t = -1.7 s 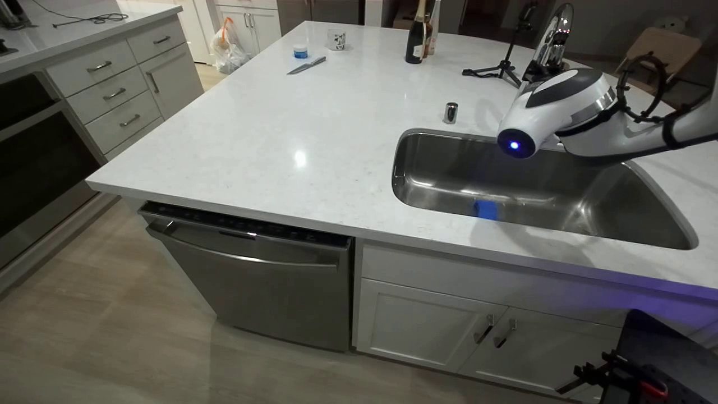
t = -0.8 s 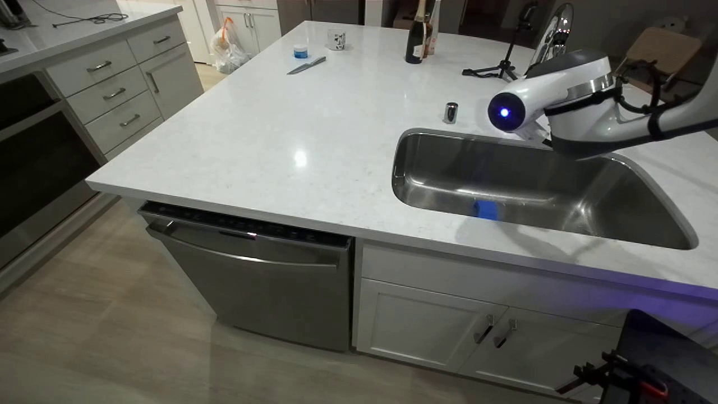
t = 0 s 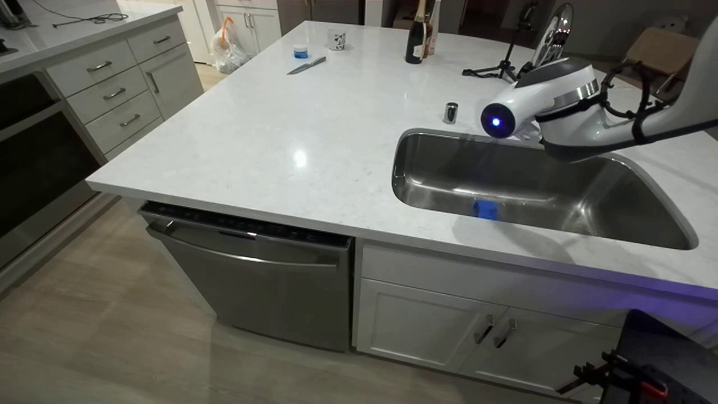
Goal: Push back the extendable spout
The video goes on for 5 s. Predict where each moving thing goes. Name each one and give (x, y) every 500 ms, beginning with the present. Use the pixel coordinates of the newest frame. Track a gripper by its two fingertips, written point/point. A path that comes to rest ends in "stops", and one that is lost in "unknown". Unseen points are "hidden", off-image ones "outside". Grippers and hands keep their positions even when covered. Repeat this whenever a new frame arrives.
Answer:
gripper: (558, 79)/(551, 76) (570, 82)/(542, 72) (568, 79)/(533, 70) (559, 76)/(524, 69) (531, 87)/(497, 82) (528, 83)/(495, 77) (530, 75)/(509, 71) (525, 74)/(520, 73) (526, 75)/(522, 74) (524, 76)/(521, 75) (515, 78)/(512, 77)

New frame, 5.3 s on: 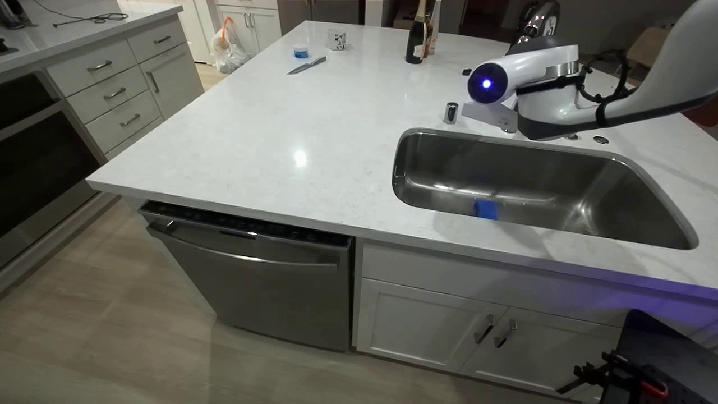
gripper: (511, 78)/(507, 78) (508, 79)/(505, 79) (511, 79)/(508, 77) (518, 75)/(516, 73) (515, 68)/(512, 65) (509, 66)/(507, 64) (500, 67)/(497, 66) (506, 71)/(503, 70) (520, 74)/(517, 72) (524, 75)/(522, 74) (529, 73)/(526, 72)

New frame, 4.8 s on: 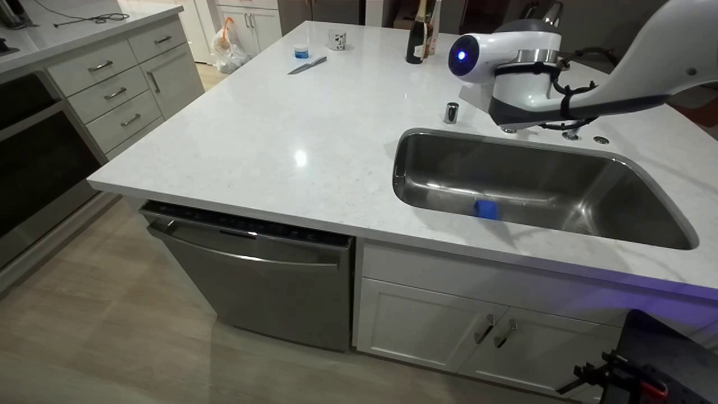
gripper: (527, 74)/(524, 73) (533, 72)/(527, 70) (546, 67)/(519, 62) (541, 61)/(505, 64) (532, 59)/(496, 65) (540, 54)/(503, 61) (532, 62)/(495, 70) (533, 63)/(495, 71) (554, 60)/(513, 67) (572, 44)/(528, 48) (575, 38)/(531, 38)

